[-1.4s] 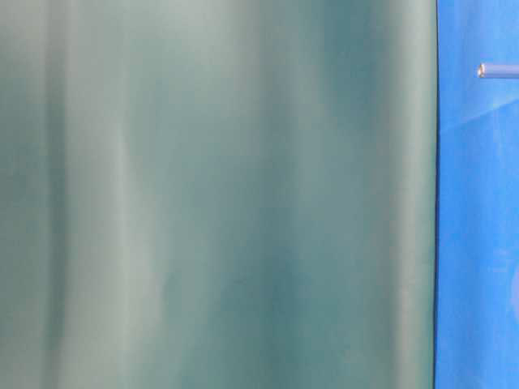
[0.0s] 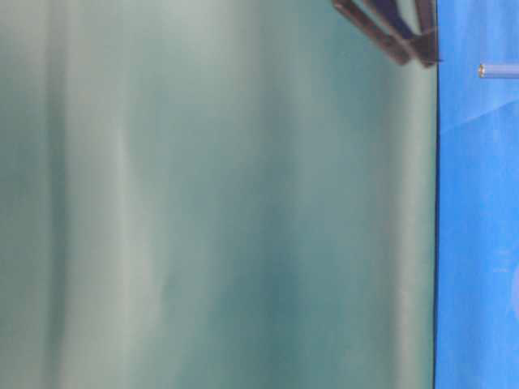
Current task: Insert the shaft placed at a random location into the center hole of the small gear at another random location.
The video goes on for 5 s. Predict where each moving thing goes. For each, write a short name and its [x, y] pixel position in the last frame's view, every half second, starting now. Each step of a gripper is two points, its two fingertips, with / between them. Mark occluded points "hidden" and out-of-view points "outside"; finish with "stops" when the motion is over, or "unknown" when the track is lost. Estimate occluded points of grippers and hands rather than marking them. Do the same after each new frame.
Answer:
metal shaft: [508, 71] [508, 71] [503, 71] [481, 85] [459, 151] [437, 216] [427, 271] [463, 286] [498, 301] [476, 303] [418, 294]
black robot gripper: [431, 65]/[405, 62] [474, 71]/[452, 69] [486, 77]/[478, 76] [461, 89]/[454, 89] [438, 154]/[431, 153] [415, 219]/[409, 217] [403, 275]/[398, 273] [438, 292]/[433, 290] [473, 309]/[468, 307] [446, 309]/[441, 306] [388, 297]/[384, 294]

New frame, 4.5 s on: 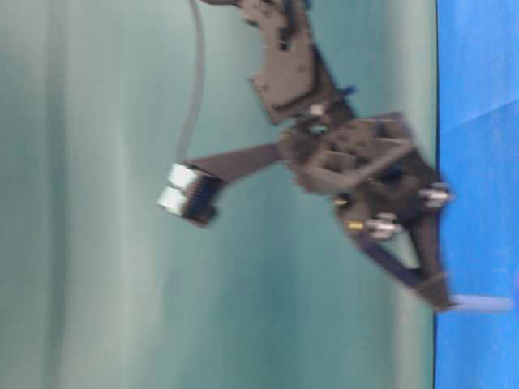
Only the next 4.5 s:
metal shaft: [476, 303] [418, 293] [499, 294] hidden hidden hidden [517, 298] stops
black robot gripper: [446, 309]/[440, 306] [388, 297]/[384, 294] [475, 302]/[469, 300] [511, 306]/[510, 303] [517, 313]/[517, 309] [506, 313]/[504, 303] [423, 283]/[415, 277] [273, 204]/[277, 200] [248, 122]/[250, 128] [246, 118]/[247, 125]

